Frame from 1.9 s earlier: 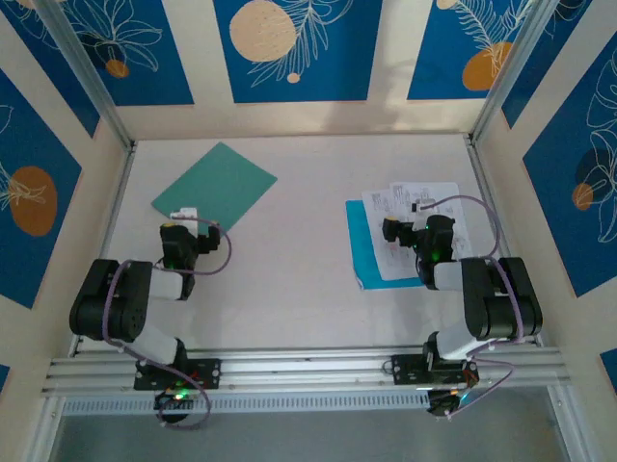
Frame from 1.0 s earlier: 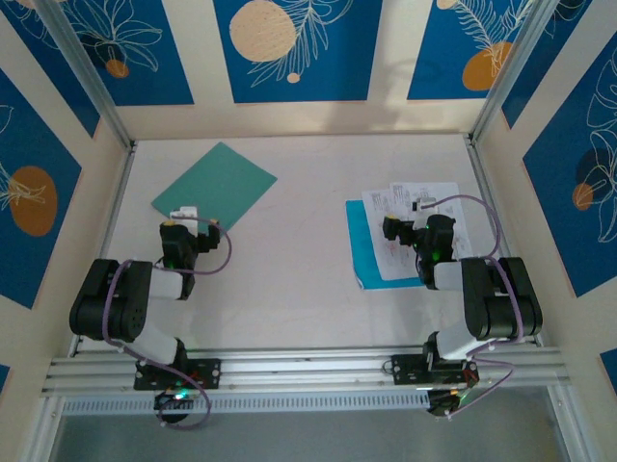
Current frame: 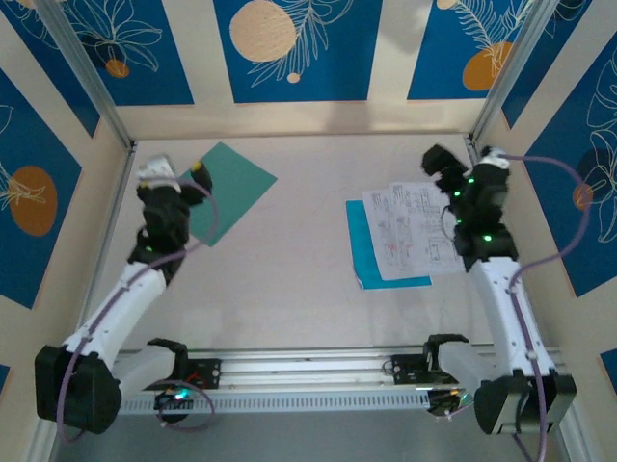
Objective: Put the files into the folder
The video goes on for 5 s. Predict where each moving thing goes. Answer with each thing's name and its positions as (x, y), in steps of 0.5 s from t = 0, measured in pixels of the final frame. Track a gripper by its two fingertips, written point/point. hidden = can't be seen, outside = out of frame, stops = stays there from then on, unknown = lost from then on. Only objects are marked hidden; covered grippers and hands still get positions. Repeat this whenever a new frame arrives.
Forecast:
green folder: (215, 193) (215, 193) (222, 199) (271, 230) (276, 235) stops
robot's left gripper: (157, 179)/(195, 167) (211, 209)/(227, 198) (229, 231)/(242, 220) (289, 261)/(301, 248) (274, 268)/(288, 249) (257, 287)/(268, 267) (257, 286)/(268, 266) (247, 285)/(257, 265) (241, 282)/(246, 268) stops
robot's right gripper: (433, 152)/(459, 173) (366, 223)/(388, 238) (360, 236)/(382, 250) (347, 250)/(368, 263) (302, 244)/(322, 255) (291, 239)/(309, 249) stops

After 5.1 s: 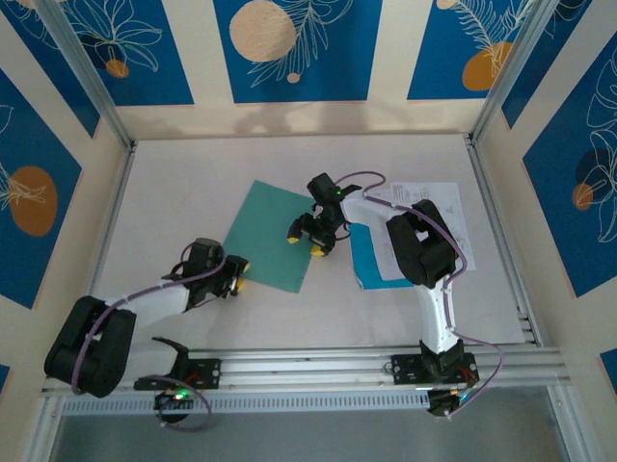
green folder: (276, 235) (276, 234) (276, 231) (276, 228) (276, 227) (276, 228) (276, 228) (281, 229) (284, 227) (290, 230) (279, 231)
robot's left gripper: (243, 280)/(248, 267) (246, 276)/(249, 267) (252, 266)/(255, 257) (257, 258)/(258, 252) (256, 252)/(256, 252) (254, 259)/(255, 253) (263, 237)/(283, 230) (268, 242)/(288, 253) (273, 239)/(274, 239) (261, 235)/(262, 235) (222, 238)/(231, 237)
robot's right gripper: (292, 242)/(311, 252) (292, 242)/(311, 252) (292, 243)/(311, 252) (292, 242)/(311, 252) (295, 242)/(309, 252) (299, 236)/(300, 237) (294, 224)/(294, 225) (293, 220)/(293, 221) (288, 206)/(309, 225) (314, 225)/(323, 235) (309, 257)/(313, 259)

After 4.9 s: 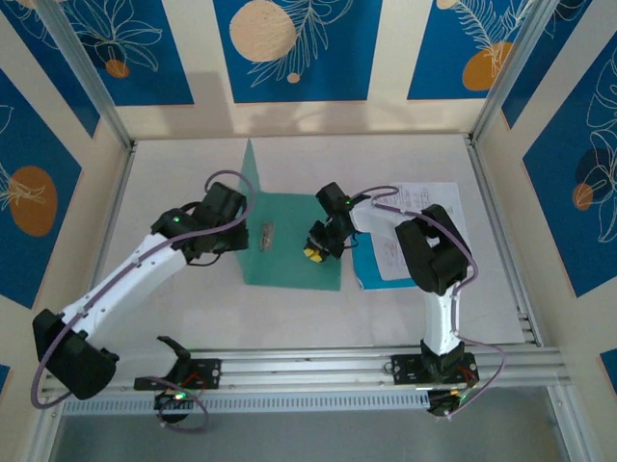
green folder: (285, 231) (255, 233) (256, 238) (256, 239) (256, 239) (261, 240) (266, 241) (272, 242) (272, 242) (275, 242) (290, 243)
robot's left gripper: (235, 236)/(238, 235) (167, 269)/(187, 257) (172, 272)/(186, 252) (275, 227)/(286, 223) (311, 238)/(319, 237) (319, 252)/(326, 252) (330, 247)/(341, 248) (288, 225)/(302, 222) (272, 234)/(291, 234) (283, 238)/(300, 244) (301, 242)/(318, 245)
robot's right gripper: (308, 254)/(312, 257) (311, 257)/(315, 259) (306, 247)/(313, 252) (350, 231)/(357, 237) (361, 257)/(366, 262) (362, 261)/(366, 265) (359, 257)/(367, 262) (410, 238)/(416, 247) (422, 249)/(427, 258) (415, 250)/(421, 259) (411, 255)/(417, 263)

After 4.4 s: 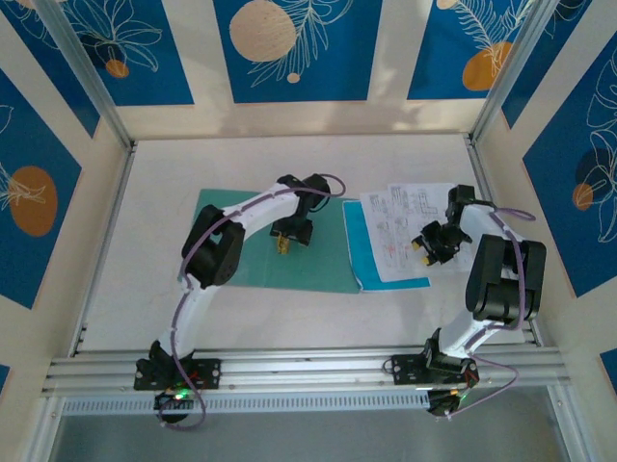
green folder: (272, 242) (287, 243) (301, 244) (316, 244) stops
white sheet with black diagrams: (429, 227) (429, 227) (429, 227) (429, 227) (424, 228) (419, 230) (417, 230) (417, 230) (415, 229) (414, 229) (387, 231)
white sheet with red and black notes: (404, 233) (404, 233) (404, 233) (404, 233) (399, 234) (394, 235) stops
robot's left gripper: (282, 238)/(300, 243) (296, 241)/(314, 245) (320, 243)/(337, 245) (323, 241)/(339, 238) (322, 238)/(336, 231) (322, 230)/(339, 222) (372, 217)/(387, 211) (383, 241)/(396, 236) (379, 246)/(392, 242) (382, 246)/(389, 244) (377, 246)/(377, 246)
robot's right gripper: (416, 250)/(422, 259) (411, 255)/(418, 263) (423, 246)/(429, 255) (421, 251)/(427, 259) (400, 258)/(407, 266) (393, 255)/(400, 262) (426, 240)/(431, 249) (438, 247)/(444, 255) (429, 252)/(435, 259) (427, 253)/(433, 261) (418, 231)/(433, 248)

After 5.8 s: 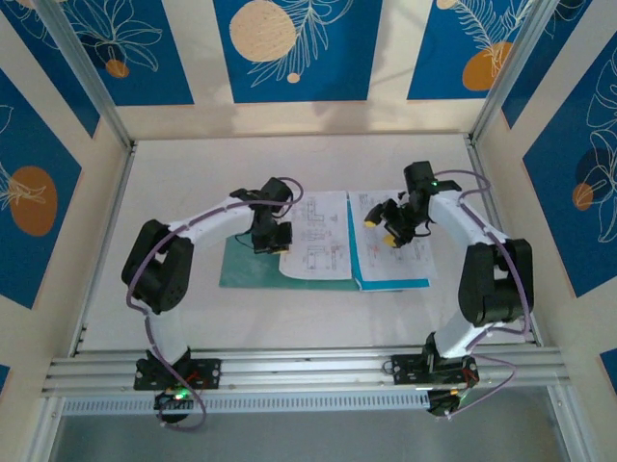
white sheet with black diagrams: (315, 235) (305, 239) (303, 240) (303, 239) (311, 233) (319, 227) (325, 213) (310, 213) (305, 211) (317, 211) (316, 222)
robot's left gripper: (284, 251)/(284, 251) (272, 255)/(272, 255) (271, 256)/(271, 256) (271, 257)/(271, 257) (270, 260)/(270, 260) (253, 251)/(267, 249) (220, 277)/(222, 276) (222, 282)/(222, 282) stops
robot's right gripper: (368, 226)/(383, 239) (337, 225)/(352, 236) (325, 231)/(337, 239) (317, 233)/(325, 238) (309, 248)/(316, 251) (332, 243)/(332, 243) (344, 222)/(345, 222) (324, 229)/(324, 228) (320, 227)/(321, 227) (339, 224)/(339, 224) (328, 239)/(329, 239)

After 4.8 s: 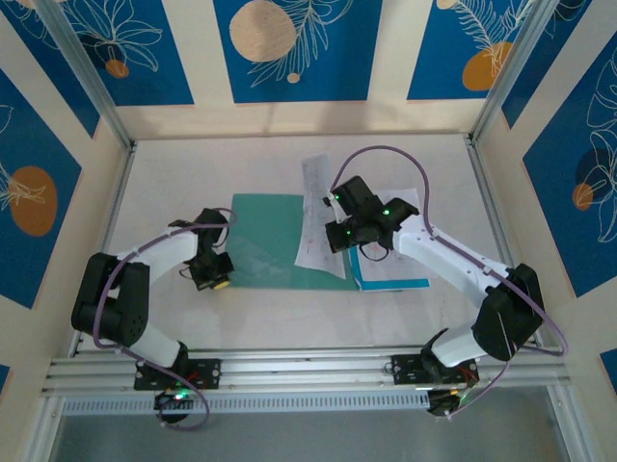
white sheet with black diagrams: (322, 218) (309, 226) (302, 225) (292, 232) (278, 231) (270, 233) (265, 236) (263, 239) stops
robot's left gripper: (223, 284)/(223, 284) (223, 284)/(223, 284) (216, 285)/(216, 285) (216, 287)/(216, 287) (216, 287)/(216, 287) (217, 287)/(217, 287) (217, 287)/(217, 287) (217, 287)/(217, 287) (217, 287)/(217, 287) (217, 286)/(217, 286) (229, 264)/(229, 264)
robot's right gripper: (333, 236)/(334, 236) (322, 242)/(323, 242) (320, 239)/(320, 239) (314, 245)/(315, 245) (299, 244)/(300, 244) (293, 244)/(293, 244) (287, 248)/(288, 248) (285, 251)/(286, 251) (284, 252)/(285, 252) (282, 253)/(291, 253) (302, 229)/(317, 234)

